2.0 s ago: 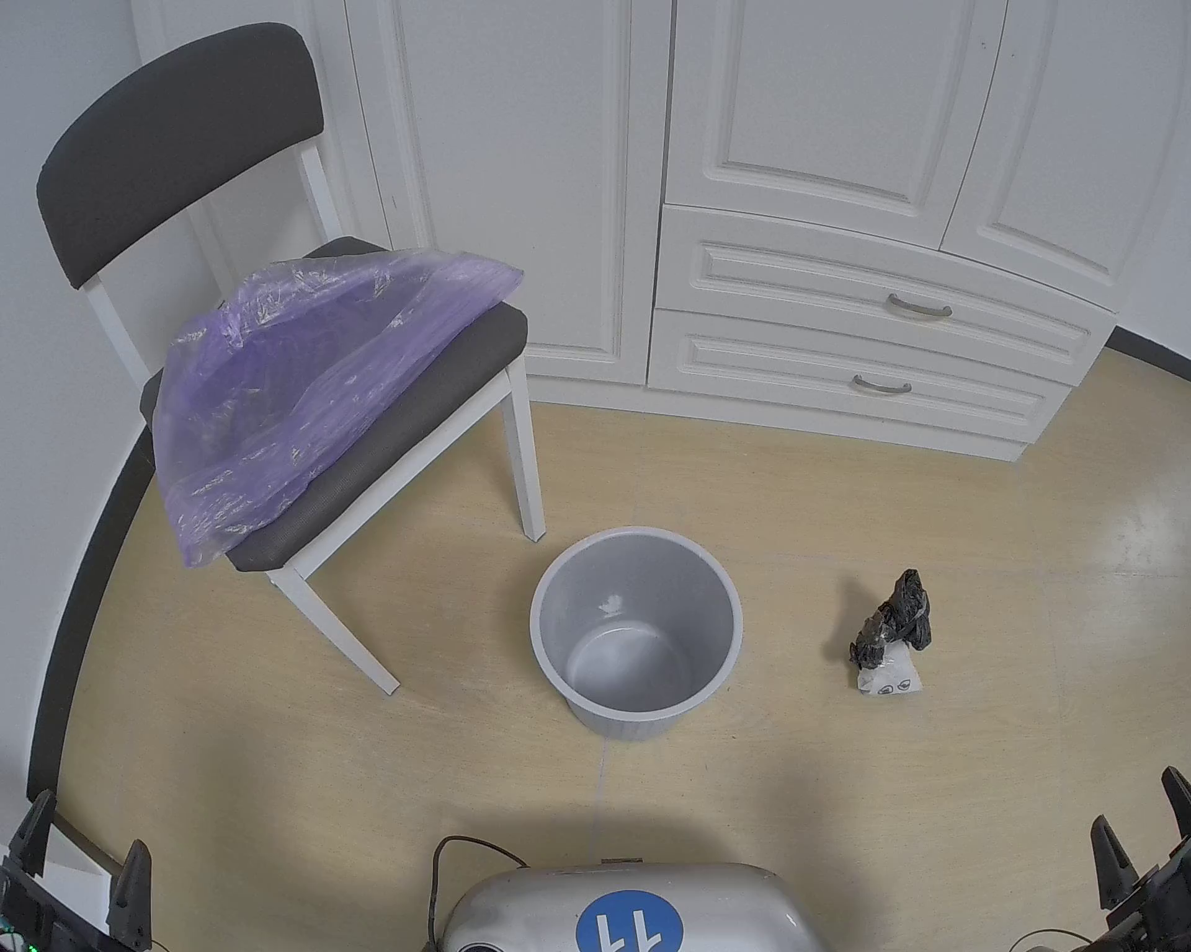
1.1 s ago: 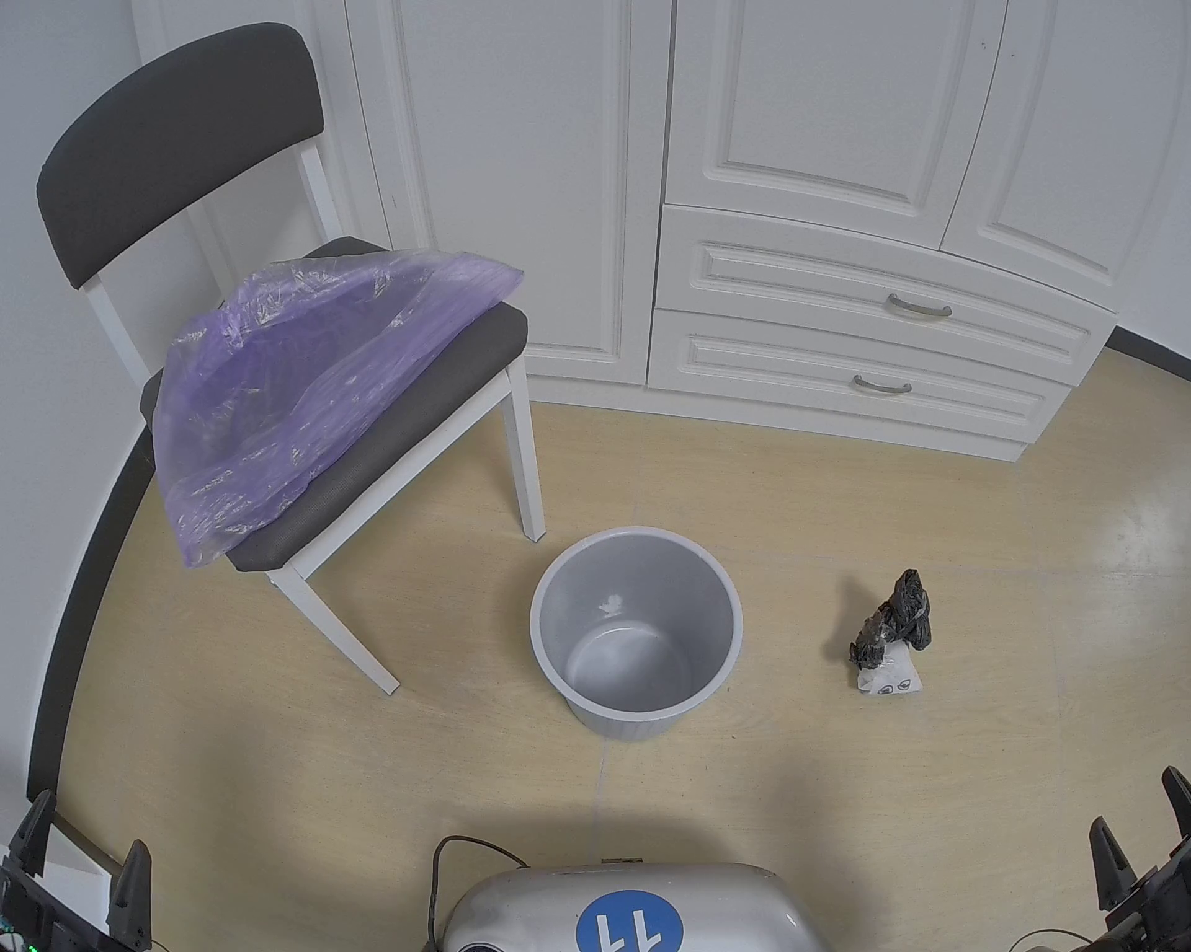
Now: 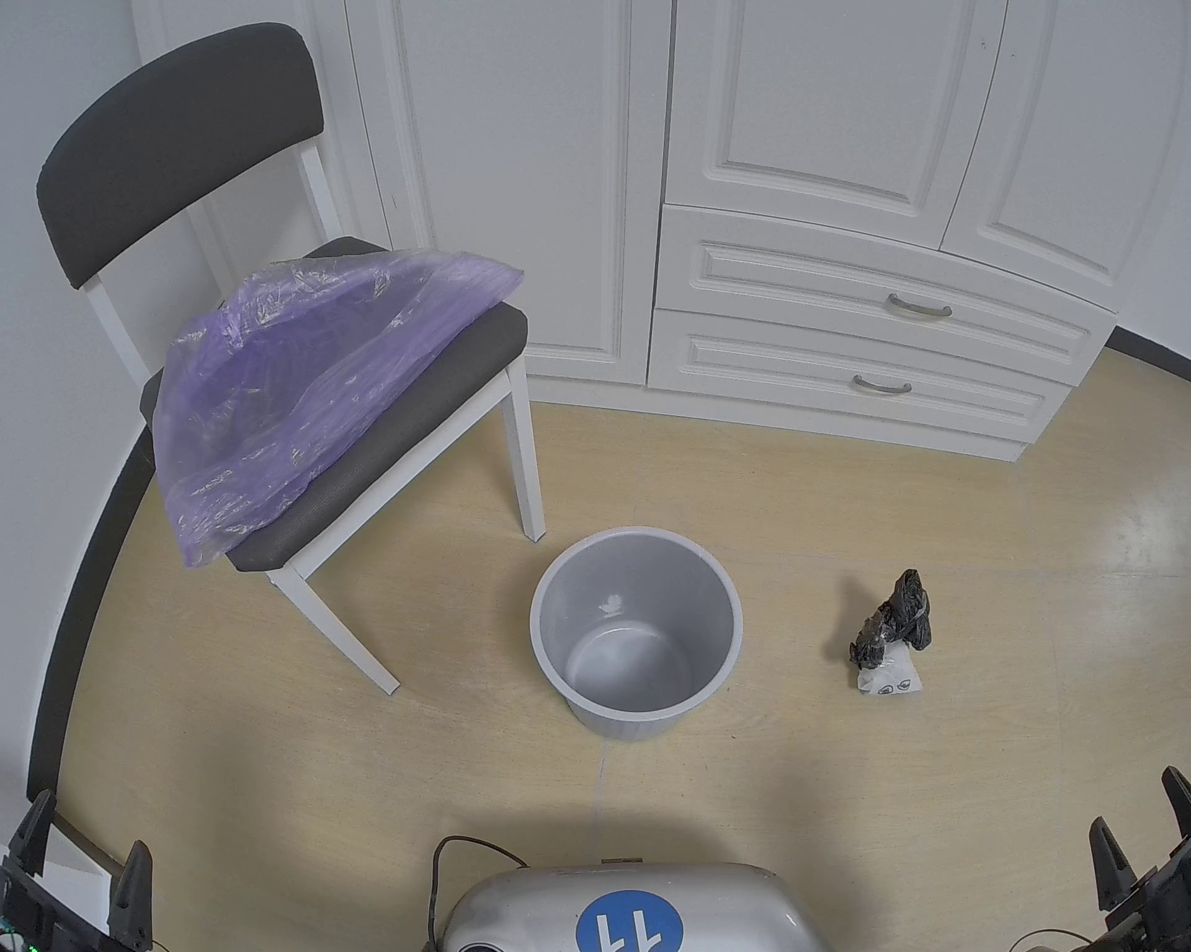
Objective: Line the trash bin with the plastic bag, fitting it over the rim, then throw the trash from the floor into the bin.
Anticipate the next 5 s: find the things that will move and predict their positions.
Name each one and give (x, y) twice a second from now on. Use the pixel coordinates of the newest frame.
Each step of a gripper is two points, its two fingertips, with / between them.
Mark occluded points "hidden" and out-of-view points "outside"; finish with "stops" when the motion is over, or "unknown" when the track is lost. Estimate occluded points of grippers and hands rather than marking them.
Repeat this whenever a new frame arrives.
robot's left gripper: (52, 796)/(139, 842) (50, 796)/(135, 839) (40, 788)/(122, 827) outside/(17, 692) (35, 548)/(128, 589) (109, 514)/(205, 574) (119, 500)/(206, 565) (112, 498)/(193, 561) (76, 429)/(158, 484) (99, 432)/(184, 486) (146, 438)/(231, 493)
robot's right gripper: (1098, 822)/(1165, 773) (1098, 822)/(1165, 773) (1113, 807)/(1173, 763) outside (1175, 510)/outside (1123, 491)/(1174, 495) (1120, 497)/(1172, 500) (1124, 495)/(1176, 499) (1126, 494)/(1176, 498) (1134, 492)/(1184, 496) (1137, 490)/(1186, 495)

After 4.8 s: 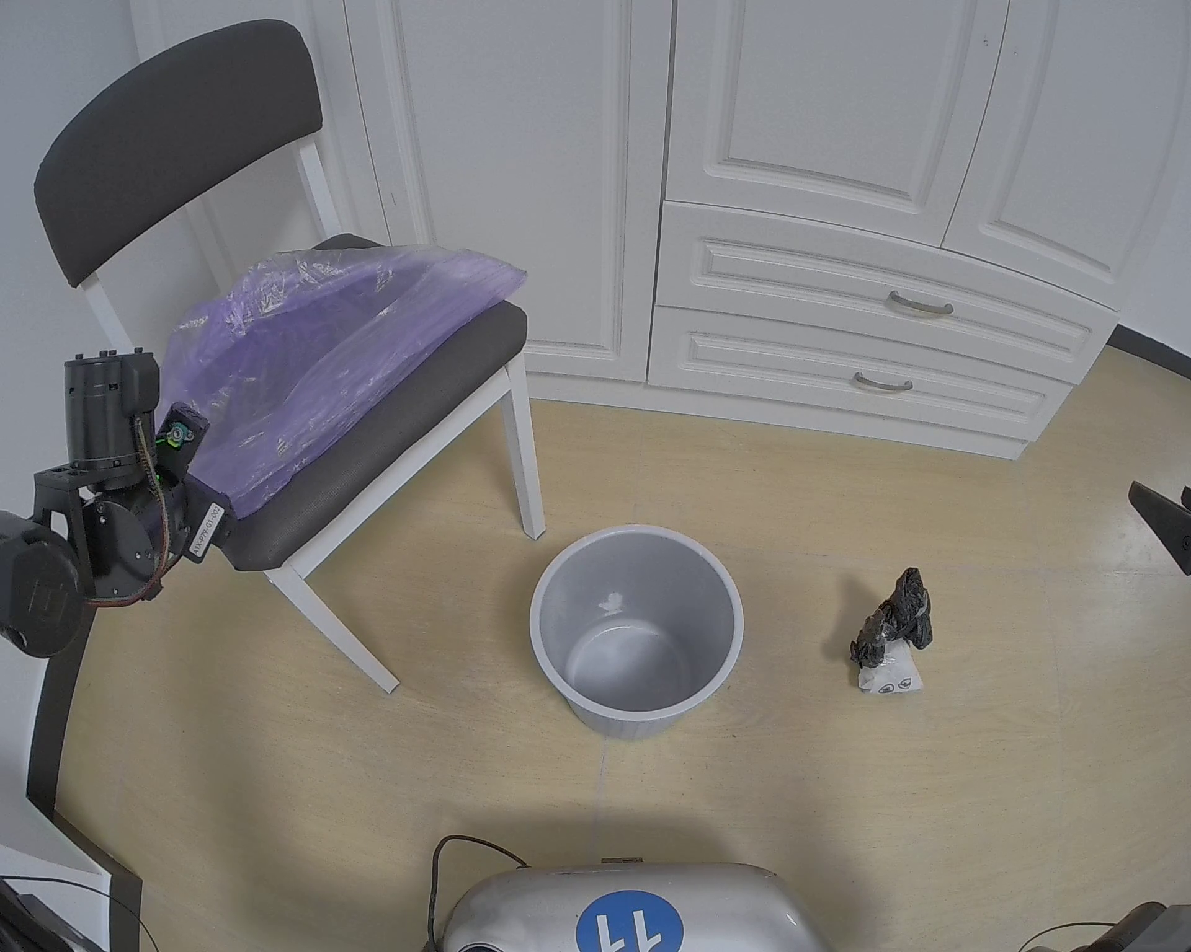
robot's left gripper: (133, 439)/(219, 498) (158, 439)/(242, 495) (168, 432)/(253, 489) (173, 440)/(257, 498) (150, 423)/(232, 475) (177, 404)/(256, 457) (206, 375)/(286, 425) (175, 379)/(250, 433) (176, 374)/(251, 427) (193, 386)/(246, 425) (224, 400)/(228, 402)

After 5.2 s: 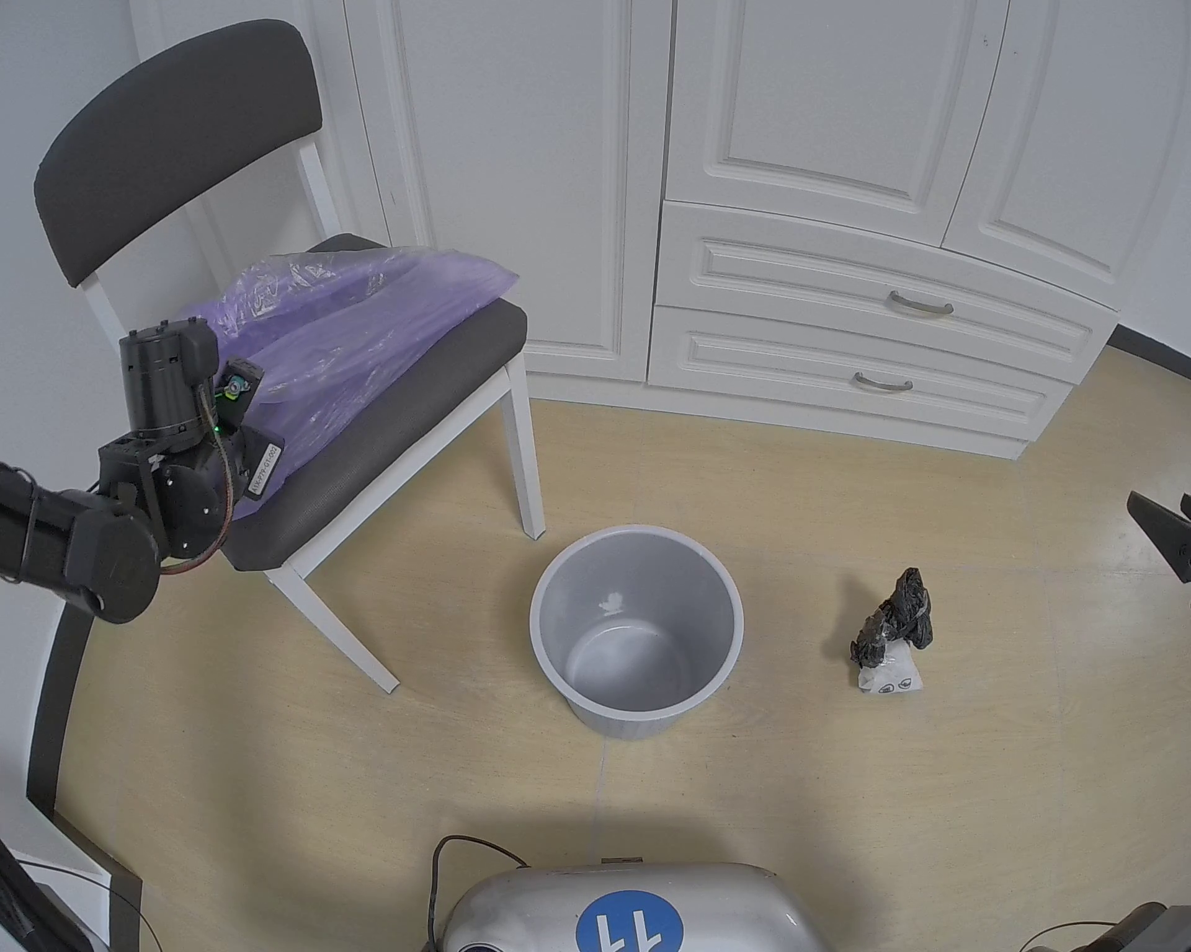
purple plastic bag: (313, 364) (349, 381) (385, 399) (417, 404) (436, 392) (454, 393) (473, 403) (478, 401) (460, 397) (452, 390) (465, 387)
robot's left gripper: (226, 409)/(231, 411) (301, 410)/(307, 411) (361, 381)/(367, 382) (357, 309)/(365, 308) (361, 242)/(369, 240) (383, 210)/(392, 207) (369, 186)/(378, 183) (331, 137)/(340, 132) (315, 106)/(324, 100) (341, 91)/(350, 85) (351, 68)/(361, 61)
robot's right gripper: (1135, 500)/(1185, 502) (1124, 496)/(1176, 482) (1036, 480)/(1086, 474) (854, 513)/(953, 515) (748, 549)/(858, 556) (681, 546)/(786, 578) (670, 500)/(746, 565) (645, 508)/(713, 577) (617, 540)/(683, 607) (595, 555)/(663, 619) (601, 541)/(667, 608)

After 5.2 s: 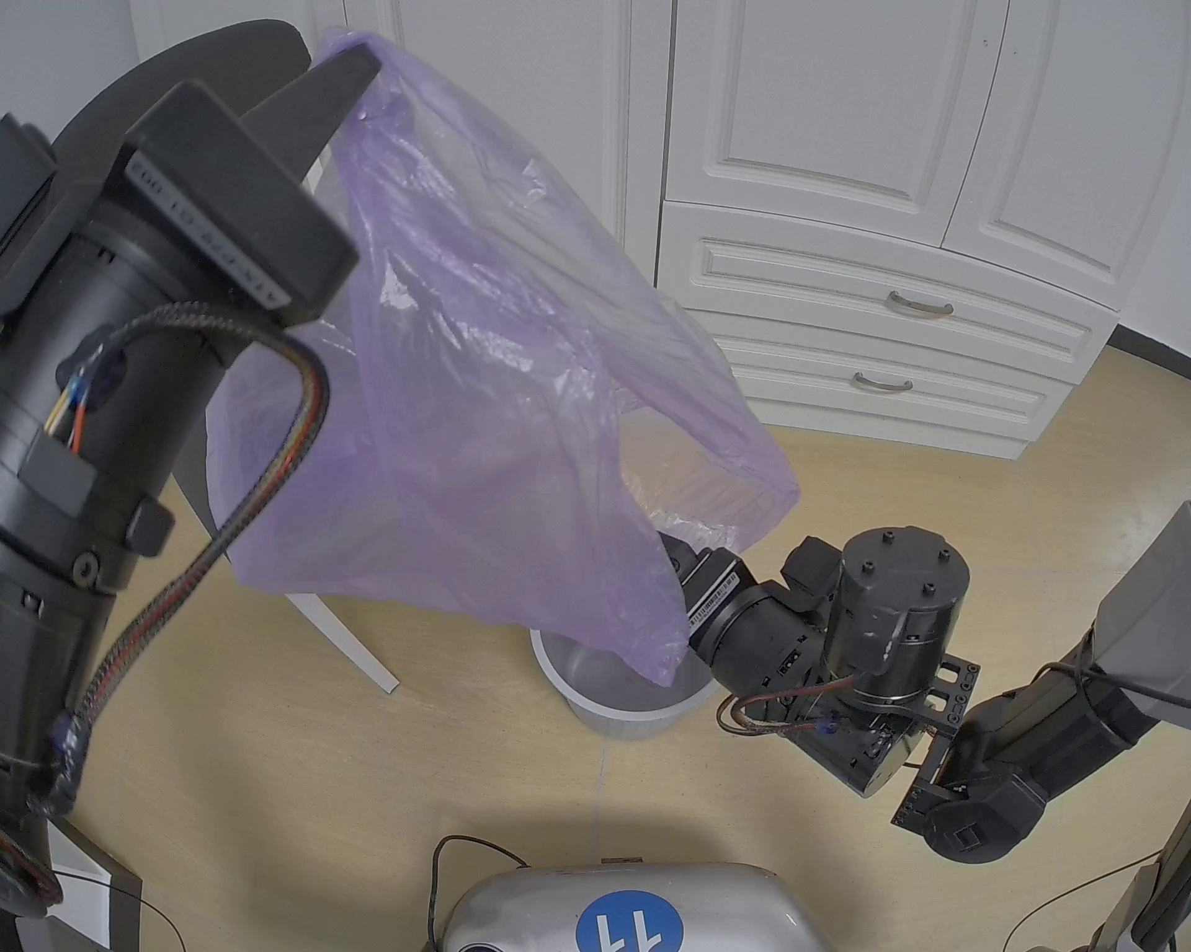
purple plastic bag: (474, 387) (474, 390) (491, 413) (585, 494) (685, 530) (710, 523) (703, 524) (694, 519) (692, 516) (697, 519) (699, 495)
robot's left gripper: (356, 64)/(365, 57) (357, 60)/(366, 52) (375, 78)/(385, 71) (443, 245)/(453, 244) (485, 351)/(493, 351) (461, 392)/(468, 393) (409, 398)/(416, 399) (404, 383)/(411, 383) (517, 363)/(524, 362) (597, 389)/(604, 388) (534, 376)/(540, 375)
robot's right gripper: (611, 526)/(675, 595) (622, 536)/(669, 587) (652, 565)/(656, 568) (744, 556)/(749, 556) (839, 572)/(845, 570) (939, 581)/(944, 578) (941, 585)/(946, 583) (920, 566)/(925, 564) (830, 535)/(836, 534) (780, 492)/(786, 492) (822, 484)/(828, 484)

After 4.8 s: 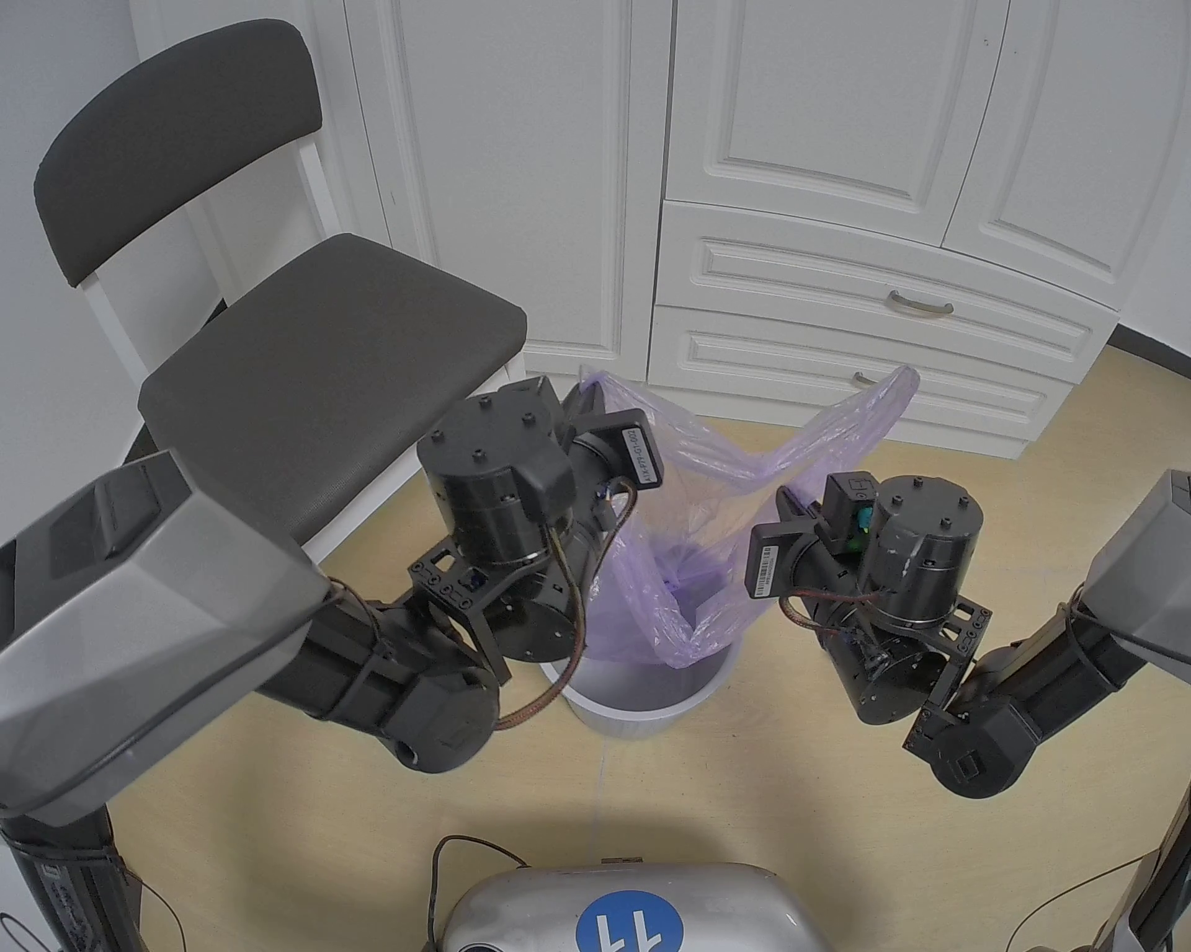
purple plastic bag: (696, 517) (705, 475) (710, 490) (680, 505) (653, 526) (626, 563) (644, 569) (673, 566) (669, 579) (656, 594) (647, 610)
robot's left gripper: (582, 389)/(589, 387) (482, 396)/(488, 395) (468, 469)/(474, 469) (453, 495)/(459, 496) (448, 507)/(454, 507) (431, 540)/(437, 541) (476, 524)/(483, 525) (576, 548)/(581, 547) (579, 552)/(584, 552) (562, 549)/(567, 549) (539, 656)/(545, 657)
robot's right gripper: (785, 493)/(791, 492) (870, 455)/(875, 454) (906, 433)/(911, 433) (856, 457)/(861, 456) (787, 474)/(792, 474) (736, 515)/(741, 515) (762, 502)/(767, 502) (792, 475)/(797, 475) (735, 549)/(740, 548) (676, 655)/(680, 653) (663, 672)/(667, 671)

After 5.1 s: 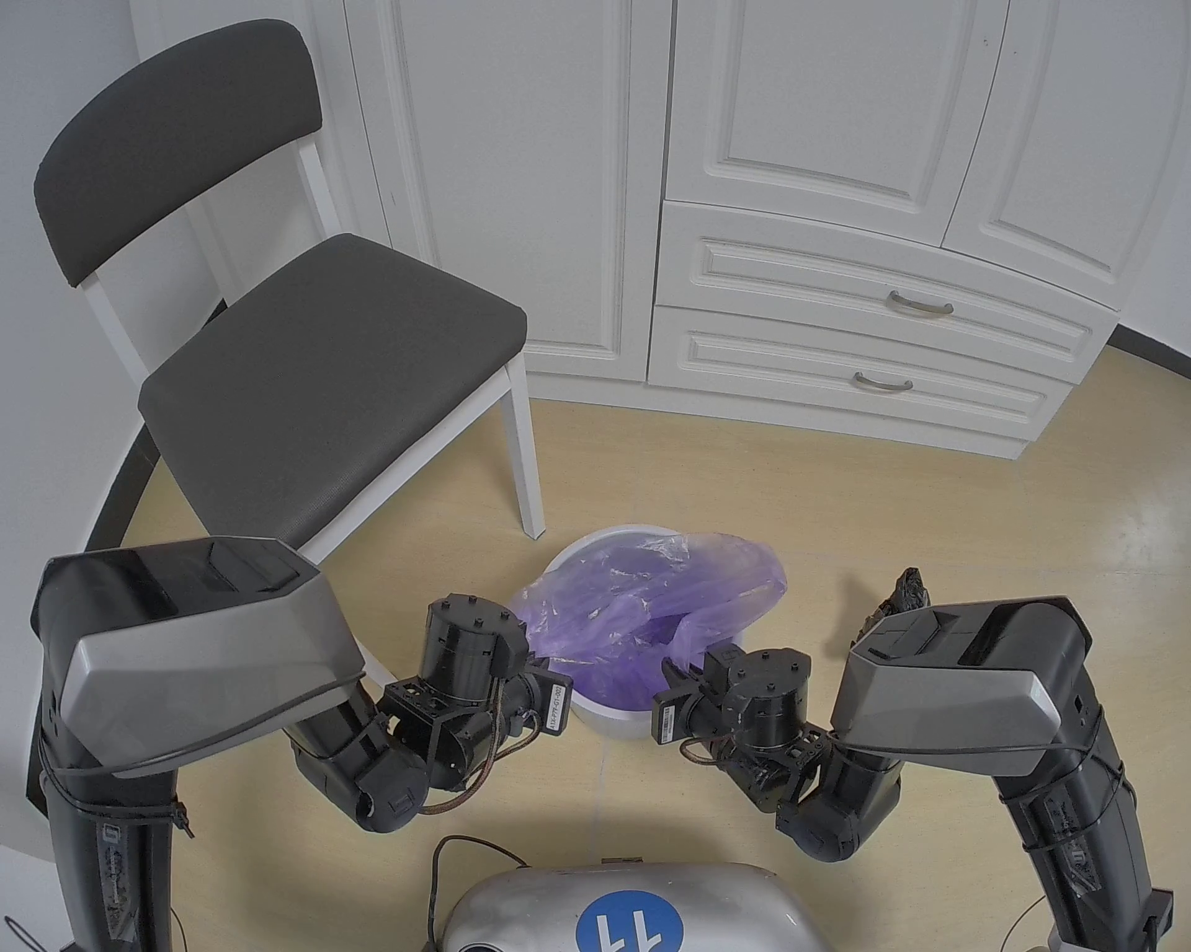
purple plastic bag: (646, 614) (651, 602) (651, 601) (664, 602) (674, 602) (677, 599) (679, 597) (670, 599) (676, 614) (668, 645) (661, 677)
robot's left gripper: (537, 657)/(542, 658) (542, 647)/(546, 648) (580, 621)/(585, 621) (608, 635)/(613, 634) (629, 650)/(634, 649) (622, 620)/(626, 618) (601, 632)/(606, 630) (482, 631)/(487, 631) (448, 636)/(453, 636) (444, 670)/(449, 670) (443, 690)/(447, 691)
robot's right gripper: (668, 663)/(672, 662) (711, 603)/(715, 603) (744, 568)/(748, 567) (749, 578)/(753, 577) (757, 571)/(761, 571) (729, 579)/(733, 579) (723, 598)/(728, 597) (783, 598)/(788, 597) (821, 635)/(825, 633) (827, 684)/(830, 681) (823, 719)/(826, 716)

